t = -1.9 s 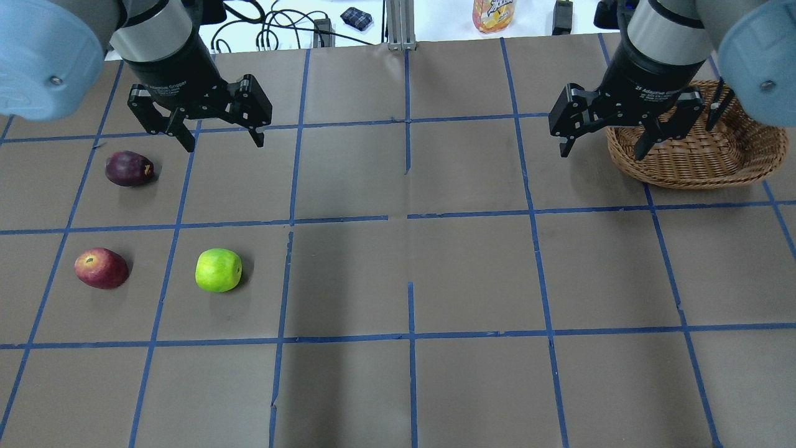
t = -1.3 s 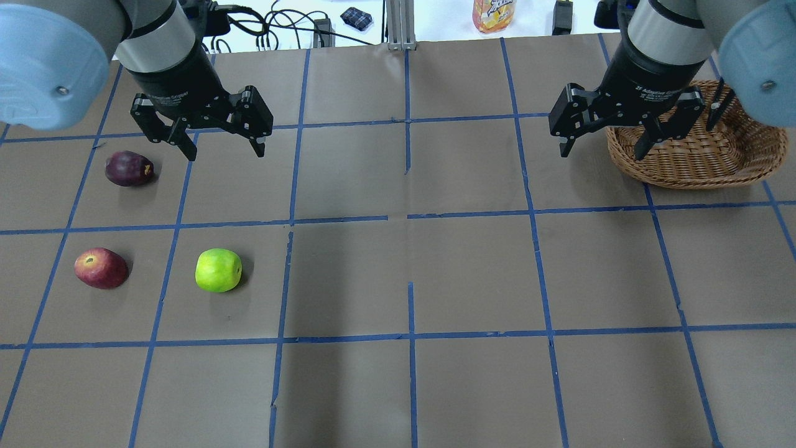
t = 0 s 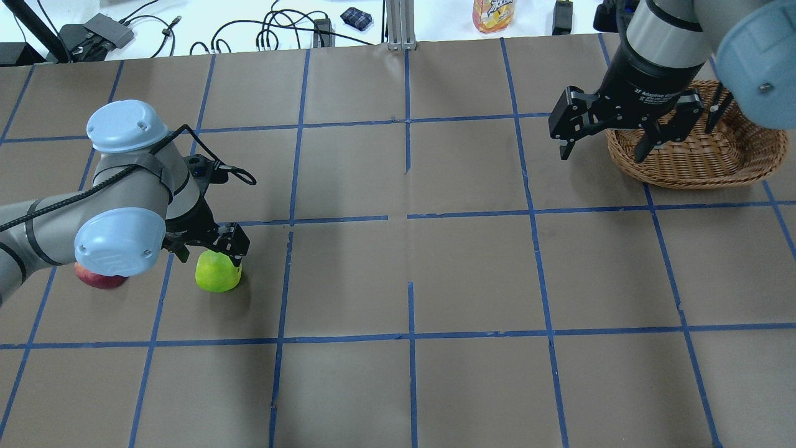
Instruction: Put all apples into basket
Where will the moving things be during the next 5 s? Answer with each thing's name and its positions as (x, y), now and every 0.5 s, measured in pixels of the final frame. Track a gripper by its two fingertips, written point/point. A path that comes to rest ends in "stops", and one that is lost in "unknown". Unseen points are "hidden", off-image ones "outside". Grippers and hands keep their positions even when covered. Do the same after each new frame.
green apple: (219, 270) (219, 270) (219, 269) (218, 242) (297, 206) (376, 202) (398, 213) (409, 210) stops
robot's left gripper: (190, 258)/(238, 262) (195, 262)/(242, 264) (197, 267)/(241, 270) (202, 242)/(238, 243) (271, 205)/(306, 195) (360, 204)/(392, 193) (385, 216)/(417, 205) (371, 196)/(413, 180) (298, 168)/(344, 155) (168, 173)/(220, 168) (67, 222)/(114, 224)
robot's right gripper: (565, 155)/(633, 157) (565, 155)/(633, 157) (565, 154)/(633, 156) (565, 153)/(633, 156) (565, 154)/(633, 157) (564, 155)/(632, 158) (557, 155)/(622, 158) (543, 153)/(606, 157) (482, 160)/(539, 163) (414, 176)/(464, 179) (385, 185)/(432, 186)

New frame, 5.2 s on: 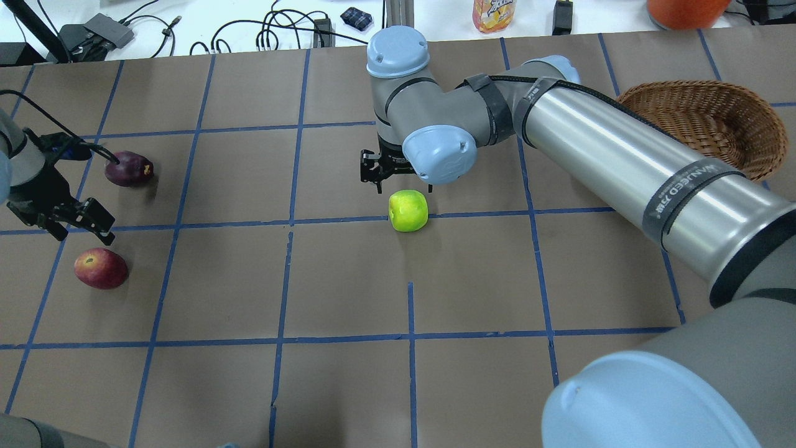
green apple: (409, 210) (409, 210) (409, 210) (407, 208) (424, 179) (527, 121) (646, 103) (713, 109) (739, 120) (738, 131) (747, 134)
red apple: (102, 268) (102, 268) (102, 268) (95, 269) (113, 264) (158, 245) (262, 216) (352, 204) (394, 205) stops
robot's left gripper: (67, 236)/(111, 239) (81, 263)/(122, 269) (82, 266)/(121, 275) (75, 266)/(114, 274) (98, 262)/(129, 265) (146, 246)/(180, 242) (243, 216)/(280, 207) (351, 206)/(384, 194) (378, 211)/(415, 195) (342, 188)/(384, 169) (249, 161)/(296, 146)
robot's right gripper: (384, 190)/(429, 189) (385, 198)/(429, 195) (387, 206)/(430, 202) (391, 208)/(425, 205) (400, 181)/(436, 180) (507, 117)/(547, 117) (629, 99)/(668, 94) (701, 107)/(738, 98) (718, 121)/(754, 111) (714, 124)/(758, 112) (683, 109)/(731, 99)

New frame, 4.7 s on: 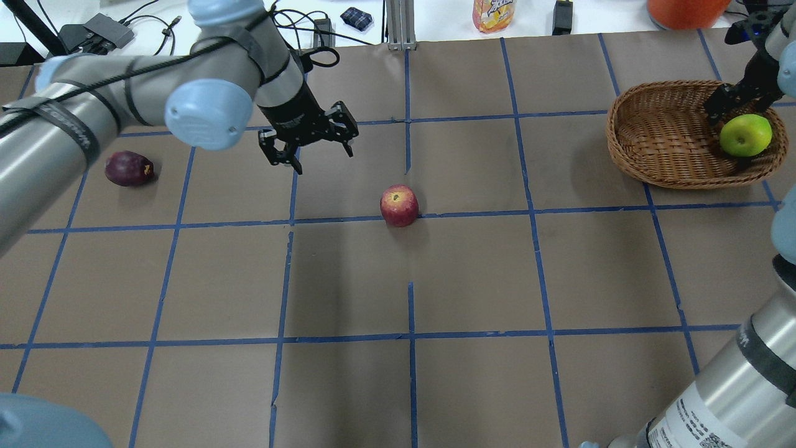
red apple: (399, 205) (399, 205) (399, 205) (399, 205) (399, 205) (398, 206) (395, 206) (402, 191) (432, 158) (556, 109) (662, 98)
dark purple apple: (129, 168) (129, 168) (129, 168) (129, 168) (129, 168) (127, 167) (122, 164) (152, 157) (215, 150) (322, 173) (379, 197)
robot's left gripper: (303, 171)/(348, 154) (196, 158)/(243, 145) (113, 162)/(157, 163) (101, 153)/(142, 165) (105, 161)/(144, 175) (102, 160)/(140, 173) (96, 164)/(133, 175) (126, 156)/(161, 164) (195, 152)/(232, 154) (304, 176)/(343, 172) (364, 202)/(404, 199)
robot's right gripper: (712, 120)/(758, 108) (625, 101)/(675, 93) (483, 118)/(535, 120) (407, 155)/(455, 160) (377, 178)/(422, 184) (377, 199)/(420, 204) (376, 207)/(417, 212) (377, 205)/(412, 210) (409, 161)/(447, 167) (533, 111)/(575, 113) (654, 102)/(697, 98)

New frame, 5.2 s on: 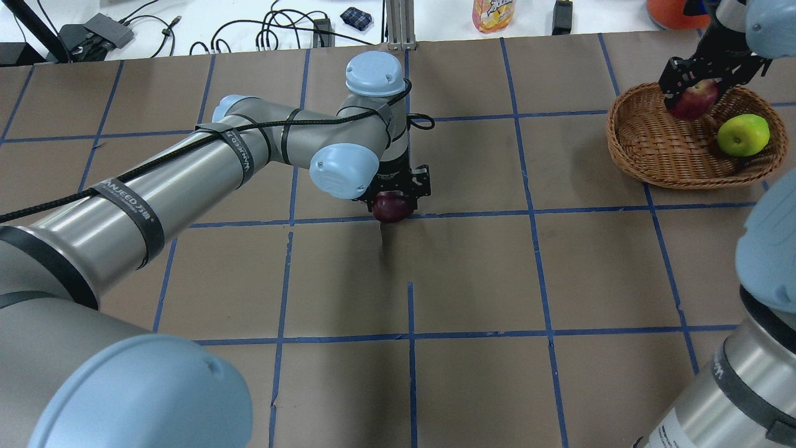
red apple: (692, 97) (702, 115) (697, 124) (693, 127) (692, 127) (692, 127) hidden (692, 127) stops
robot's left gripper: (373, 208)/(413, 205) (382, 205)/(427, 200) (338, 177)/(389, 170) (287, 173)/(345, 166) (249, 174)/(309, 167) (226, 157)/(286, 151) stops
robot's right gripper: (671, 104)/(713, 100) (684, 120)/(722, 114) (681, 125)/(726, 119) (666, 110)/(716, 110) (555, 102)/(610, 106) (444, 142)/(495, 149) (394, 169)/(442, 176) (375, 189)/(420, 196) (371, 197)/(415, 203) (375, 197)/(419, 199) (378, 197)/(421, 198)

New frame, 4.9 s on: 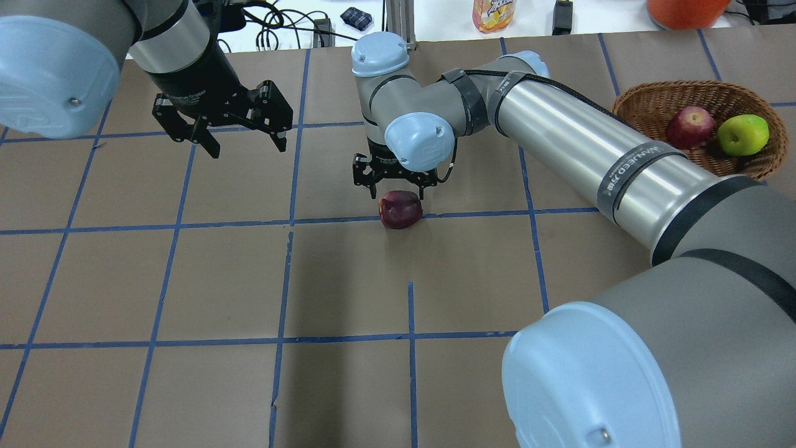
dark purple apple: (400, 209) (400, 209) (408, 193) (416, 174) (468, 152) (589, 124) (659, 117) (660, 138) (664, 153) stops
robot's right gripper: (378, 196)/(421, 197) (379, 201)/(422, 201) (378, 210)/(419, 209) (379, 201)/(419, 200) (436, 135)/(480, 140) (584, 97)/(632, 99) (647, 118)/(694, 121) (644, 135)/(690, 138) (651, 119)/(702, 121) (631, 95)/(690, 95) (580, 107)/(643, 109)

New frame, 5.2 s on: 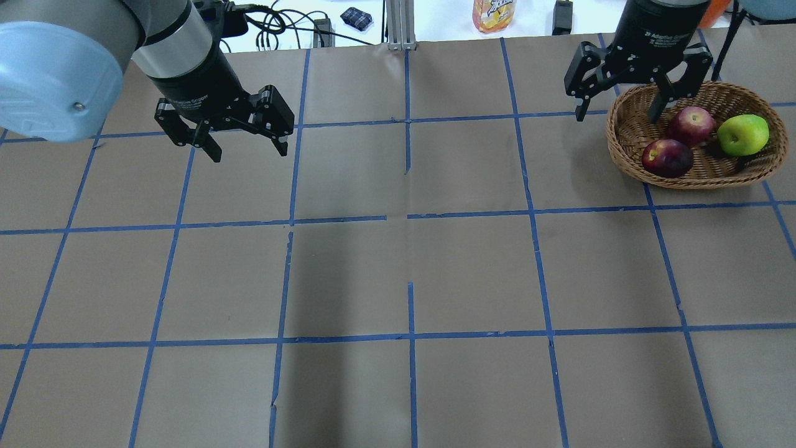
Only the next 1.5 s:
robot's right gripper: (581, 118)/(647, 120) (580, 174)/(648, 177) (563, 176)/(632, 179) (566, 173)/(635, 176)

